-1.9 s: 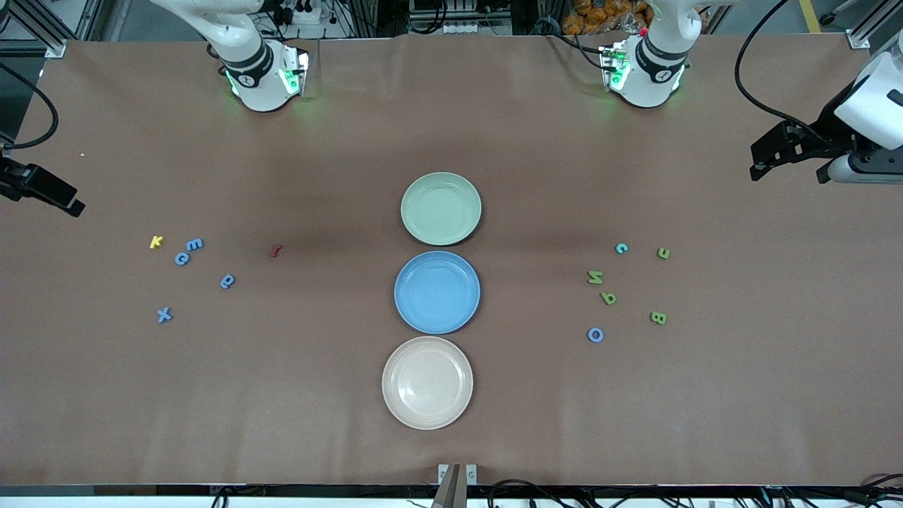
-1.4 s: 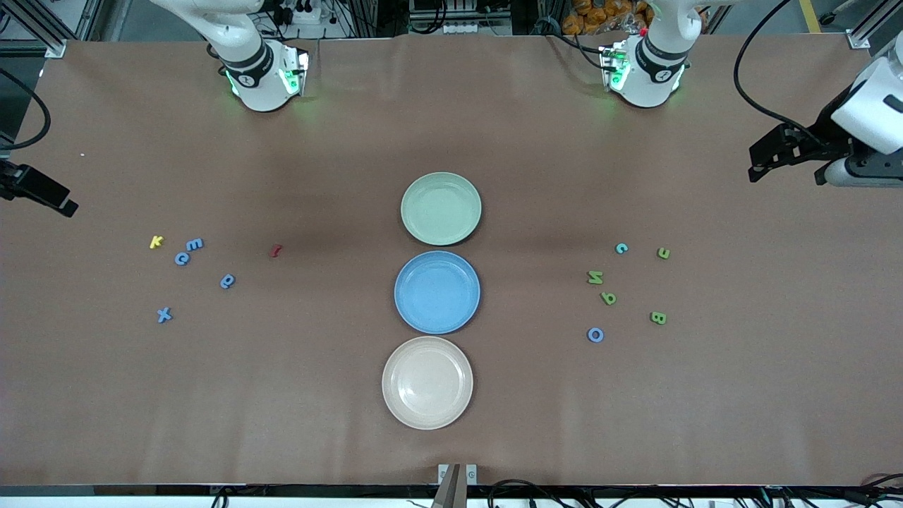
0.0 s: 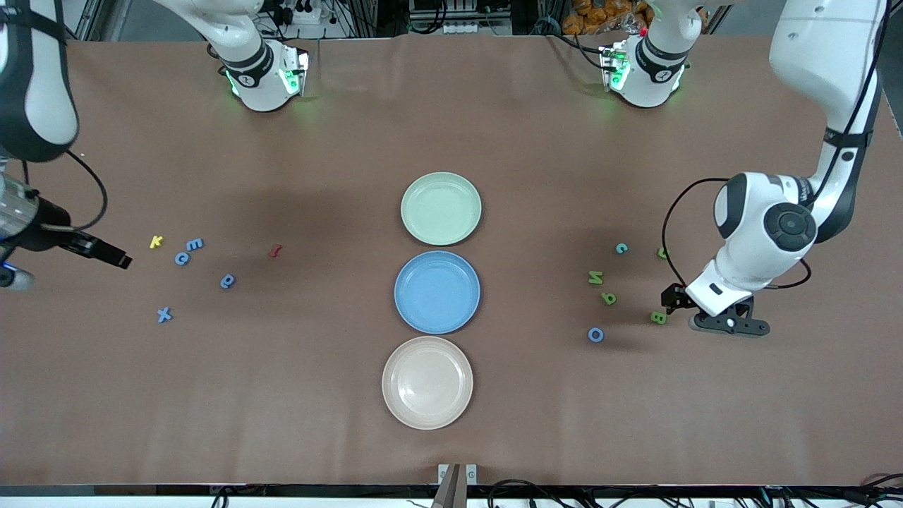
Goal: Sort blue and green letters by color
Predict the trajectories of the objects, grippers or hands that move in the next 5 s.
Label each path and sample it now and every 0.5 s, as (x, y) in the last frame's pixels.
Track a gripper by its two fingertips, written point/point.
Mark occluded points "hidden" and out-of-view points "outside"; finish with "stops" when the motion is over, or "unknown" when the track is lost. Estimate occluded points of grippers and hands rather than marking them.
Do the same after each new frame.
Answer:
green letter B: (657, 317) hidden hidden (657, 317) (657, 317) hidden hidden hidden hidden hidden (461, 203)
robot's left gripper: (670, 311)/(712, 316) (659, 328)/(697, 334) (650, 326)/(685, 332) (646, 321)/(678, 326) (649, 315)/(675, 319) (652, 317)/(666, 319) (614, 301)/(628, 302) (542, 245)/(556, 244) (489, 208)/(502, 206) (463, 203)/(475, 200) (448, 202)/(464, 198)
robot's right gripper: (85, 247)/(125, 263) (137, 270)/(165, 294) (184, 276)/(201, 307) (207, 272)/(223, 301) (221, 266)/(235, 292) (229, 274)/(234, 282) (218, 276)/(224, 283) (249, 277)/(259, 280) (332, 264)/(344, 265) (393, 282)/(405, 282) (417, 285)/(435, 285)

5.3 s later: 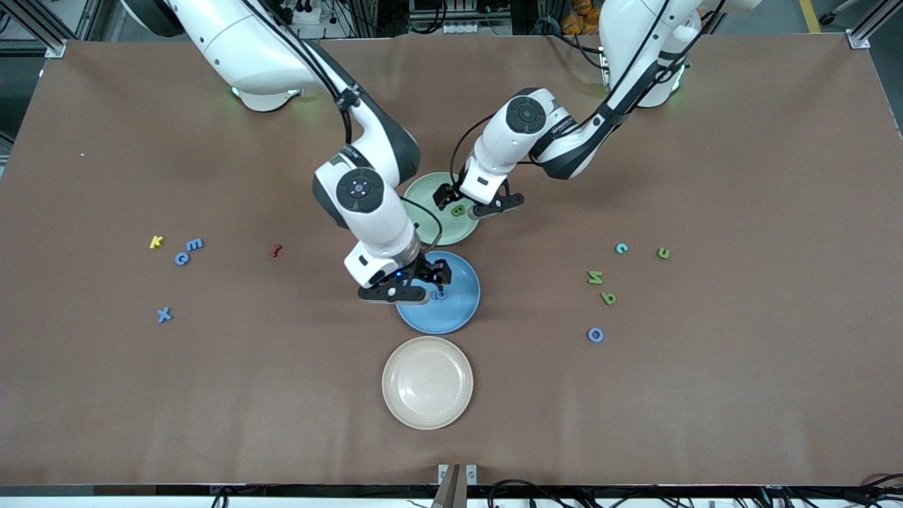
robot's left gripper: (440, 208)/(470, 200) (492, 244)/(529, 241) (560, 261)/(597, 273) (579, 266)/(611, 278) (584, 271)/(609, 277) (582, 273)/(605, 277) (582, 273)/(603, 277) (587, 276)/(600, 278) (585, 275)/(598, 277) (546, 257)/(559, 258) (486, 216)/(499, 215)
robot's right gripper: (402, 287)/(439, 287) (304, 307)/(343, 317) (184, 327)/(222, 341) (110, 323)/(151, 327) (142, 324)/(180, 316) (136, 313)/(173, 301) (144, 309)/(180, 297) (144, 312)/(180, 301) (157, 316)/(182, 309) (157, 316)/(173, 312) (154, 315)/(166, 313)

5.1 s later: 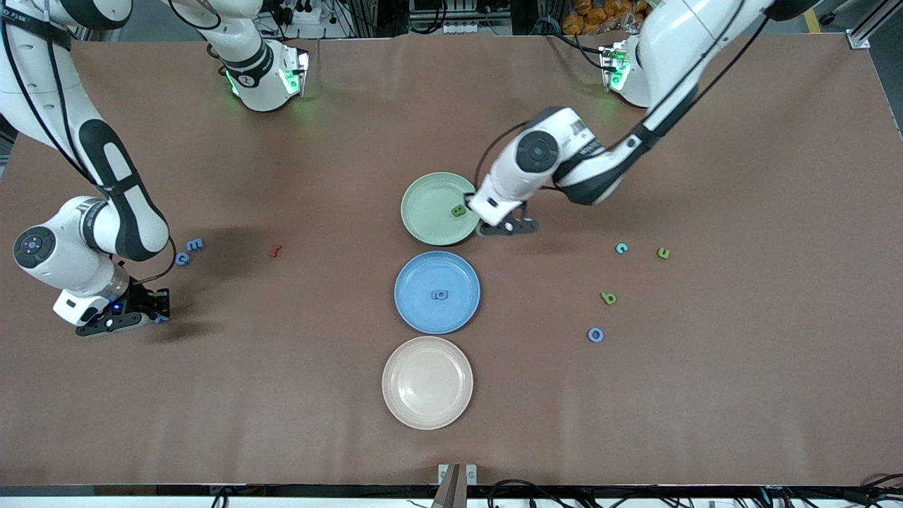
blue letter X: (159, 316) (159, 316) (160, 318) (184, 325) (256, 326) (345, 320) (414, 304) (423, 305) (432, 307) stops
robot's left gripper: (478, 210)/(491, 210) (432, 189)/(450, 187) (439, 224)/(475, 218) (529, 276)/(561, 278) (599, 298)/(620, 295) (620, 297)/(637, 293) (612, 297)/(627, 291) (611, 299)/(625, 293) (600, 300)/(615, 295) stops
robot's right gripper: (154, 315)/(166, 313) (154, 315)/(166, 313) (154, 316)/(166, 313) (172, 321)/(184, 321) (251, 330)/(262, 331) (341, 319)/(352, 320) (412, 296)/(424, 297) (405, 294)/(432, 300) (327, 313)/(361, 330) (203, 319)/(233, 341) (142, 293)/(171, 314)

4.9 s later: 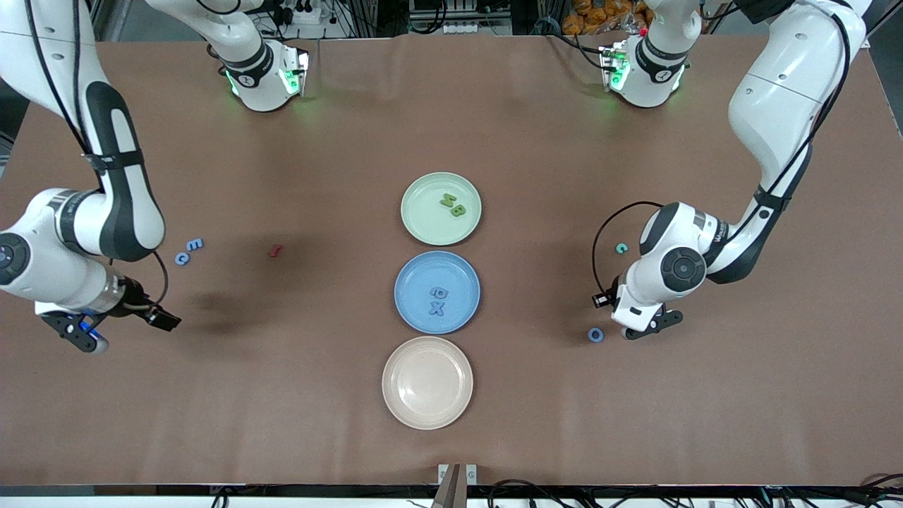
robot's left gripper: (602, 301)/(616, 296) (603, 303)/(612, 299) (543, 285)/(553, 280) (452, 232)/(462, 228) (433, 217)/(448, 211) (478, 266)/(514, 252) (583, 274)/(625, 274) (633, 260)/(670, 269) (657, 247)/(693, 259) (660, 244)/(689, 255) (655, 243)/(680, 255)
robot's right gripper: (148, 300)/(177, 322) (159, 269)/(187, 287) (154, 251)/(182, 267) (162, 248)/(189, 264) (171, 255)/(190, 266) (178, 262)/(188, 267) (191, 272)/(202, 277) (251, 289)/(261, 295) (344, 311)/(355, 317) (415, 294)/(427, 298) (416, 281)/(443, 297)

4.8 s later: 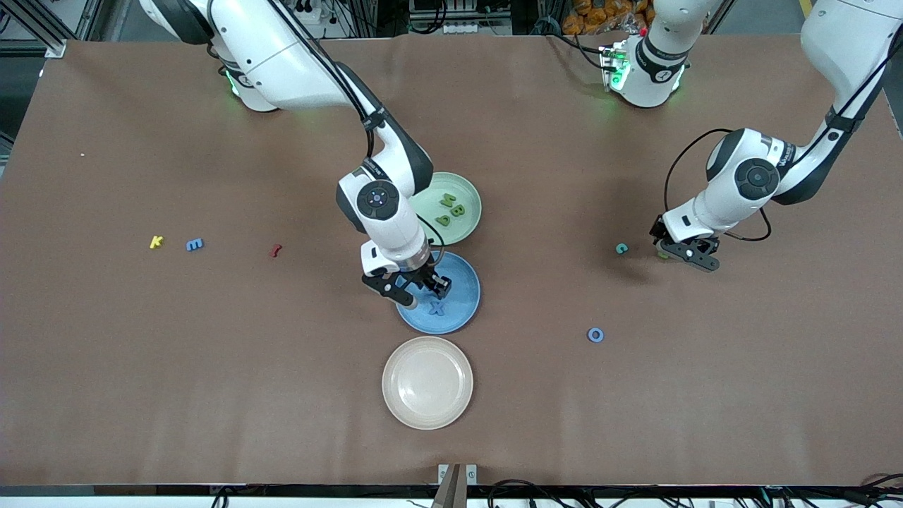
green letter u: (663, 253) hidden hidden hidden hidden hidden hidden hidden hidden (436, 213) (436, 213)
robot's left gripper: (657, 243)/(683, 254) (653, 243)/(676, 254) (653, 245)/(674, 255) (658, 250)/(670, 255) (661, 257)/(671, 262) (606, 247)/(617, 249) (488, 203)/(499, 203) (440, 203)/(449, 202) (424, 222)/(455, 215) (488, 275)/(530, 266) (560, 289)/(607, 284)
robot's right gripper: (423, 286)/(441, 295) (391, 290)/(421, 309) (290, 317)/(321, 336) (191, 306)/(215, 332) (155, 277)/(173, 307) (160, 251)/(169, 282) (179, 241)/(184, 272) (190, 231)/(195, 261) (192, 236)/(195, 253) (192, 239)/(193, 247) (186, 247)/(191, 254)

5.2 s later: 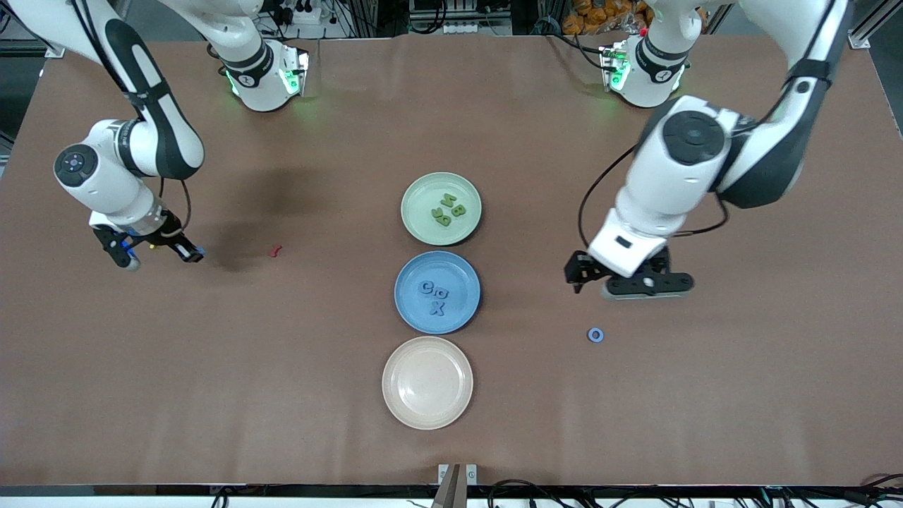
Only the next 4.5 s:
blue letter E: (196, 254) (255, 268) (334, 279) hidden hidden (427, 313) stops
robot's left gripper: (580, 290)/(628, 288) (689, 276)/(741, 277) (755, 237)/(813, 235) (771, 218)/(832, 214) (771, 213)/(831, 208) stops
robot's right gripper: (194, 252)/(199, 259) (250, 271)/(259, 275) (342, 275)/(353, 276) (408, 277)/(419, 276) (417, 285)/(437, 284) (338, 298)/(378, 304) (205, 304)/(246, 314) (106, 268)/(150, 282) (41, 210)/(93, 226) (1, 168)/(62, 182)

